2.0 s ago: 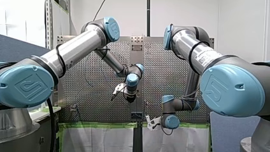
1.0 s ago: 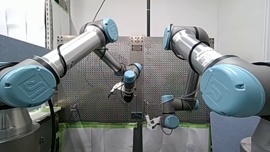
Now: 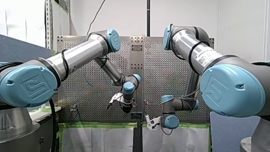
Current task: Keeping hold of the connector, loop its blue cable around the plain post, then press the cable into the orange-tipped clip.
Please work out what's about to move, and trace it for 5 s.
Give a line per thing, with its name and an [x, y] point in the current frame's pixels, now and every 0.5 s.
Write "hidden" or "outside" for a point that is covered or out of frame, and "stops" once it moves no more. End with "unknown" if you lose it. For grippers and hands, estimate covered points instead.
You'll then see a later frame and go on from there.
robot's left gripper: [127, 112] [128, 119] [128, 119] [130, 118] [132, 116] [134, 112] [134, 114] [136, 114] [137, 113] [137, 111] [137, 109]
robot's right gripper: [157, 121] [157, 121] [157, 121] [157, 121] [157, 121] [159, 120] [161, 117] [162, 115] [162, 111] [162, 109] [161, 107]

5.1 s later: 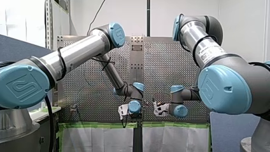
thin blue cable: [104, 87] [105, 87] [105, 87] [106, 87] [106, 87] [106, 87] [106, 89] [108, 104] [114, 128] [122, 135] [125, 137]
robot's left gripper: [137, 109] [137, 108] [139, 105] [139, 105] [139, 103] [137, 101] [136, 100] [134, 100] [134, 100] [135, 103] [139, 101]
robot's right gripper: [161, 107] [165, 106] [168, 104] [170, 104] [171, 103] [172, 101] [172, 99] stops

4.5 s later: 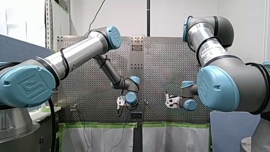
thin blue cable: [122, 135] [125, 137] [128, 139] stops
robot's left gripper: [135, 103] [139, 101] [139, 106] [141, 105] [141, 105] [143, 105] [144, 105] [145, 105] [143, 96] [139, 87] [138, 86]

